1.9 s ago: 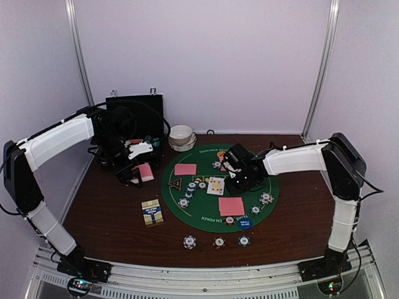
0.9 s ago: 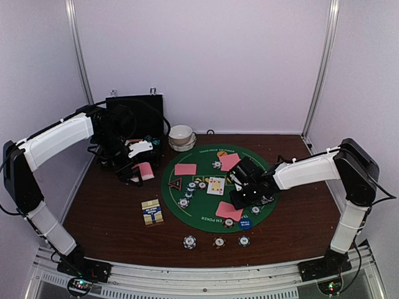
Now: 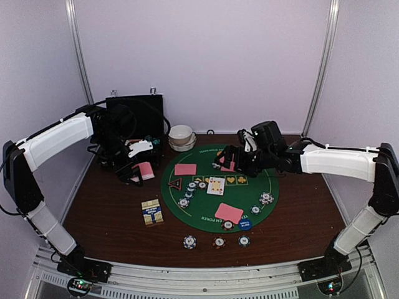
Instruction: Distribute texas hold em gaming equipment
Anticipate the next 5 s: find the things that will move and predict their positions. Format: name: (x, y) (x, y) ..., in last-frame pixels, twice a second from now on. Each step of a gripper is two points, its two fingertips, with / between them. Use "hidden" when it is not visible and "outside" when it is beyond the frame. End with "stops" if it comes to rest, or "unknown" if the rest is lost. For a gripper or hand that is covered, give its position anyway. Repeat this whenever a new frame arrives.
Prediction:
red-backed black-suit playing card: hidden hidden hidden hidden (144, 169) (147, 169) (149, 168) (152, 167) (162, 164) (201, 156) (217, 178)
robot's right gripper: (214, 162)/(233, 169) (172, 168)/(186, 179) (153, 164)/(163, 177) (144, 168)/(154, 182) (140, 168)/(148, 181) (149, 167)/(156, 178) (152, 167)/(156, 174) (155, 167)/(155, 168) (165, 164)/(165, 164) (200, 156)/(200, 156) (224, 168)/(224, 168)

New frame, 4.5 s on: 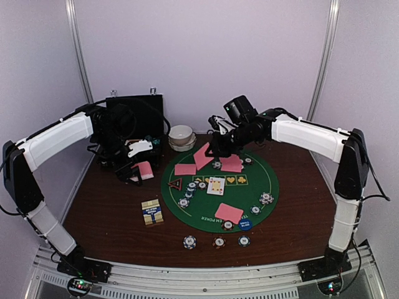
red-backed black-suit playing card: (204, 156) (217, 179) (219, 187) stops
robot's right gripper: (206, 156)/(206, 156) (224, 170)/(224, 170) (219, 185)/(221, 175) (219, 187)/(225, 170) (199, 154)/(222, 144) (163, 161)/(181, 171) (148, 165)/(163, 179) (140, 164)/(153, 179) (140, 165)/(150, 180) (149, 162)/(158, 178) (142, 159)/(150, 176)

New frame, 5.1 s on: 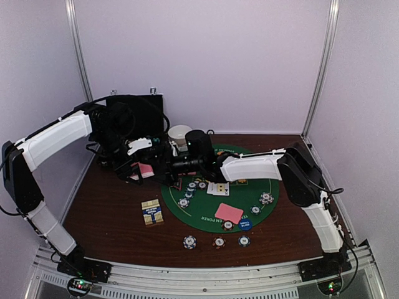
red-backed black-suit playing card: hidden hidden (144, 168) (146, 167) (147, 166) (147, 166) (150, 165) (190, 150) (223, 165) (226, 186) (227, 189)
robot's right gripper: (141, 162)/(149, 178) (137, 161)/(146, 177) (145, 163)/(152, 176) (152, 160)/(155, 168) (153, 161)/(154, 164) (150, 161)/(152, 166) (152, 165)/(152, 165) (195, 145)/(195, 145) (229, 161)/(229, 161) (227, 178)/(227, 178) (222, 193)/(228, 174)

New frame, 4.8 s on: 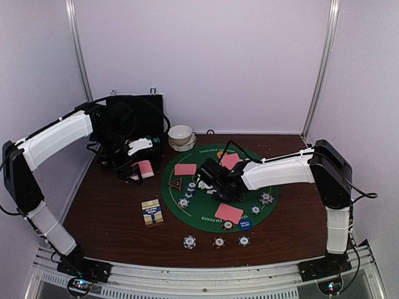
robot's right gripper: (223, 191)/(227, 176) (224, 190)/(233, 168) (219, 148)/(242, 141) (182, 161)/(200, 169) (156, 166)/(170, 180) (149, 166)/(162, 182) (142, 167)/(153, 183) (137, 165)/(146, 181) (147, 164)/(154, 177) (151, 163)/(156, 173) (151, 164)/(155, 172)

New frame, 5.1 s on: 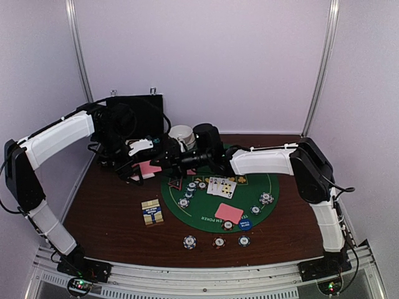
red-backed playing card: (149, 168) (149, 168) (152, 165) (202, 152) (236, 164) (241, 176) (240, 181) stops
robot's right gripper: (152, 163)/(156, 171) (155, 161)/(157, 165) (154, 166)/(154, 166) (203, 144)/(203, 144) (244, 165)/(244, 165) (246, 176)/(246, 176) (247, 171)/(256, 176) (189, 152)/(200, 162) (156, 164)/(165, 177) (148, 158)/(155, 172) (144, 164)/(150, 177)

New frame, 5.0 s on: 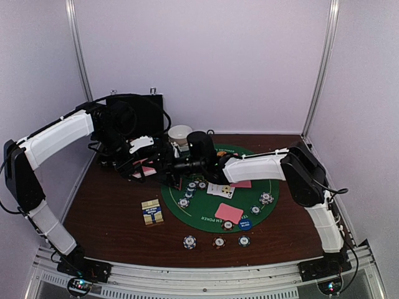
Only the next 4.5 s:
red-backed card deck: (144, 168) (144, 168) (144, 169) (143, 171) (135, 180) (127, 189) (124, 208) (127, 212) (130, 212) (130, 217)
red-backed playing card: (145, 166) (148, 165) (148, 165) (152, 165) (194, 166) (235, 167) (241, 183) (242, 190) stops
robot's left gripper: (141, 169)/(144, 181) (141, 169)/(144, 181) (140, 169)/(143, 181) (139, 170)/(142, 182) (138, 172)/(141, 185) (127, 187)/(130, 199) (120, 207)/(122, 220) (125, 210)/(126, 223) (128, 209)/(129, 223) (127, 197)/(130, 216)
robot's right gripper: (144, 164)/(151, 177) (152, 163)/(157, 173) (155, 163)/(156, 166) (156, 165)/(156, 165) (191, 155)/(191, 155) (244, 162)/(244, 162) (248, 181)/(248, 181) (250, 186)/(253, 188) (251, 180)/(258, 185) (255, 164)/(267, 171)

